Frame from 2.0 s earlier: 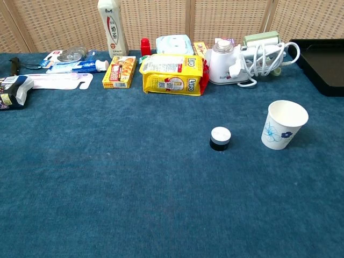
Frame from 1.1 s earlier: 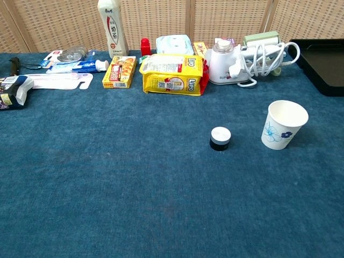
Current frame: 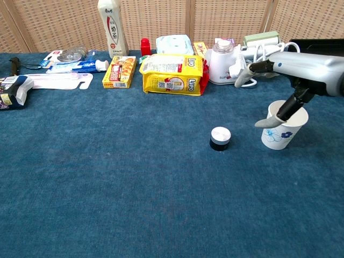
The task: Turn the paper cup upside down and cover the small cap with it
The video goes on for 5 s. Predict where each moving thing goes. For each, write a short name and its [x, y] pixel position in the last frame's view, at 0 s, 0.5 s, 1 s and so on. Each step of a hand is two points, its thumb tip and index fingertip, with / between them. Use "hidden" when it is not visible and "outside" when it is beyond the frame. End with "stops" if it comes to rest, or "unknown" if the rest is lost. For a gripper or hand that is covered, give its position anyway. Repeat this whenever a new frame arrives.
white floral paper cup: [284, 124] [284, 124] [284, 124] [283, 124] [277, 123] [259, 113] [246, 106] [250, 112] [260, 121] [261, 126] [262, 128]
five-fingered robot hand: [256, 125]/[236, 86] [263, 128]/[247, 95] [274, 130]/[260, 102] [278, 129]/[265, 103] [272, 127]/[265, 105] [257, 112]/[255, 93] [245, 103]/[247, 85] [246, 113]/[246, 87] [258, 115]/[250, 83] [247, 130]/[234, 99] [243, 136]/[234, 106]

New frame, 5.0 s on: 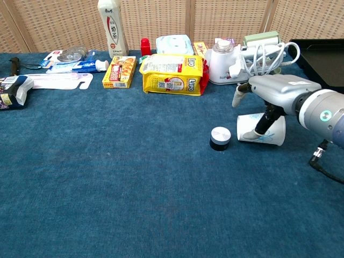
white floral paper cup: [262, 128] [265, 128] [268, 128] [266, 126] [249, 117] [227, 108] [211, 107] [211, 111] [218, 126] [226, 133] [227, 134]
five-fingered robot hand: [243, 136]/[234, 106] [247, 137]/[239, 112] [250, 137]/[244, 115] [249, 132]/[243, 110] [231, 115]/[229, 96] [212, 99]/[213, 84] [198, 97]/[200, 82] [198, 101]/[202, 85] [214, 113]/[214, 89] [244, 99]/[241, 57] outside

